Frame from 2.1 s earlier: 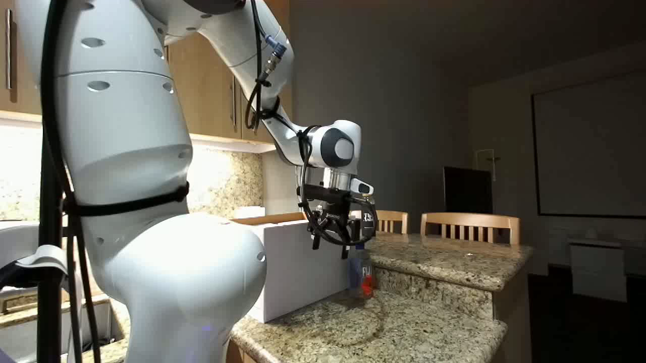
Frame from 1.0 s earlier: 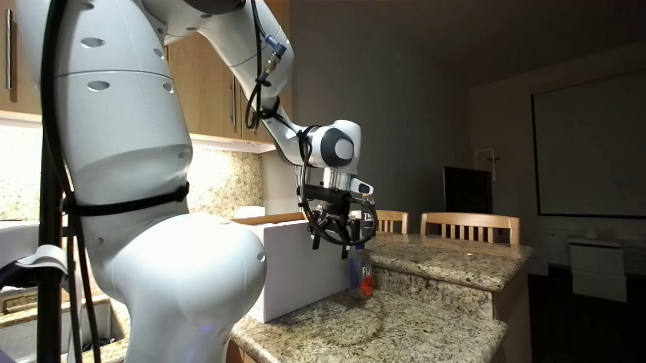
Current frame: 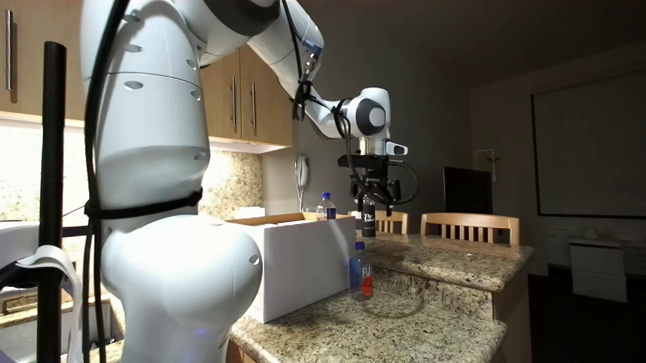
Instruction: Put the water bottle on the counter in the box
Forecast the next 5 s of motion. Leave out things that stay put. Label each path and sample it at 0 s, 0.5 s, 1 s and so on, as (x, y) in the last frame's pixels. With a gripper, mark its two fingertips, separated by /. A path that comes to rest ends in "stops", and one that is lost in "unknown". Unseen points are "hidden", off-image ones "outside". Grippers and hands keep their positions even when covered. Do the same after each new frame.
gripper: (387, 217)/(361, 213) (394, 211)/(369, 208) (394, 211)/(369, 208) (392, 213)/(367, 209) (380, 220)/(356, 217) (371, 233)/(348, 231) (371, 242)/(348, 238) (372, 245)/(350, 240) (369, 250)/(356, 247) (366, 251)/(357, 249) (368, 240)/(360, 238)

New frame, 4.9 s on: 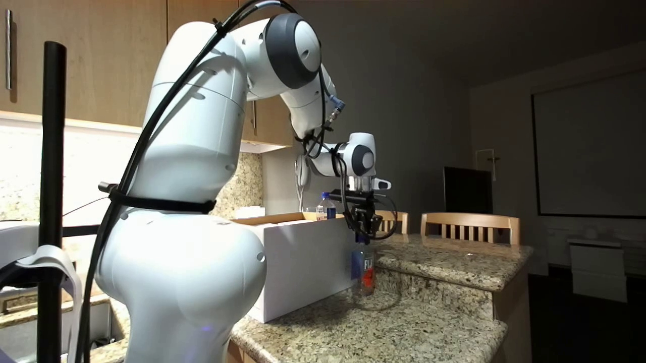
Fiji water bottle: (363, 267) (363, 228) (357, 195) (339, 172) (317, 172) (299, 181) (290, 201) (290, 213) (297, 215) (309, 214) (315, 215)
gripper: (367, 244)/(359, 242) (371, 207)/(362, 207) (364, 172)/(355, 173) (343, 149)/(334, 150) (321, 150)/(313, 151) (306, 160)/(297, 160) (297, 182)/(288, 181) (298, 194)/(288, 193) (307, 198)/(297, 197) (319, 195)/(310, 195) (321, 197)/(312, 197)

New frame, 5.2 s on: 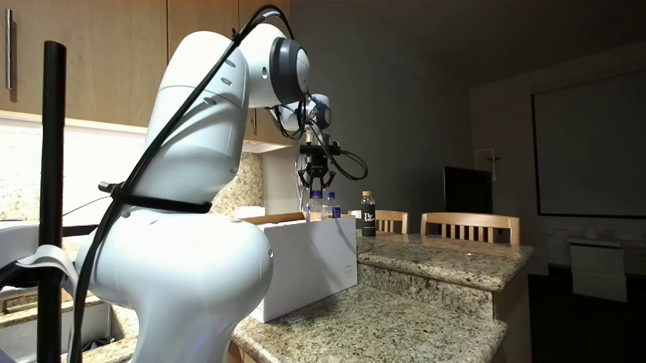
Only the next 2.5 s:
gripper: (321, 198)/(312, 198) (321, 200)/(312, 200) (329, 199)/(309, 198) (340, 174)/(316, 174) (362, 159)/(336, 159) (385, 186)/(358, 186)

